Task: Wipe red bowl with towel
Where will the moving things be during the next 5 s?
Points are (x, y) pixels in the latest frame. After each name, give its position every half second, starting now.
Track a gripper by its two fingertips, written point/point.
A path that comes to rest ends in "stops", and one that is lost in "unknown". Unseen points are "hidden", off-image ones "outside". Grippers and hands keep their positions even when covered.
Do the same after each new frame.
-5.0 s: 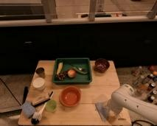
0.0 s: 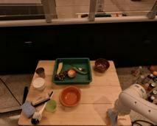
blue-grey towel: (113, 117) (113, 117) (114, 117) (115, 118) (116, 118) (111, 114) (101, 108) (94, 104) (88, 102) (81, 101) (77, 99)
robot's right gripper: (120, 116)/(116, 112) (122, 116)/(115, 111) (123, 117)/(116, 112) (124, 117)/(117, 112) (126, 118)/(117, 112) (115, 111)/(114, 110) (105, 104)/(104, 104) (97, 100)/(95, 100) (90, 99)/(89, 99) (83, 97)/(82, 97) (78, 95)/(77, 95)

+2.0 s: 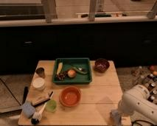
blue-grey towel: (116, 118) (111, 114) (101, 108) (94, 104) (88, 102) (81, 101) (77, 99) (74, 99) (73, 99) (71, 98) (71, 100)
robot's right gripper: (126, 118)/(117, 112) (115, 111)/(114, 110) (105, 104)/(104, 104) (97, 100)/(95, 100) (90, 99)/(89, 99) (83, 97)/(82, 97) (78, 95)/(77, 95) (76, 95)/(74, 95) (75, 95)/(74, 95) (71, 93)/(70, 93) (71, 96)/(70, 96)

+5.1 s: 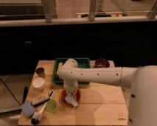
blue-grey towel: (71, 101) (76, 99) (75, 98) (71, 99) (71, 99) (78, 99) (76, 95) (70, 96) (74, 98) (78, 99) (75, 98)
robot's right gripper: (72, 96)/(71, 96) (78, 96)/(77, 97) (76, 92)/(75, 92) (71, 92)/(69, 92) (72, 96)/(70, 96) (80, 96)/(79, 96) (77, 91)/(76, 91) (71, 92)/(70, 92) (73, 98)/(72, 98) (80, 97)/(79, 97) (76, 93)/(75, 94)

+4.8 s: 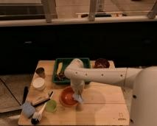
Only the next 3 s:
blue-grey towel: (78, 98) (72, 98) (72, 104) (76, 100) (76, 99) (72, 102) (72, 105)
robot's right gripper: (80, 94)/(78, 94) (72, 94)/(71, 95) (73, 100)/(72, 101) (81, 98)/(80, 98) (77, 94)/(76, 94) (71, 98)/(70, 99) (76, 101)/(75, 102)

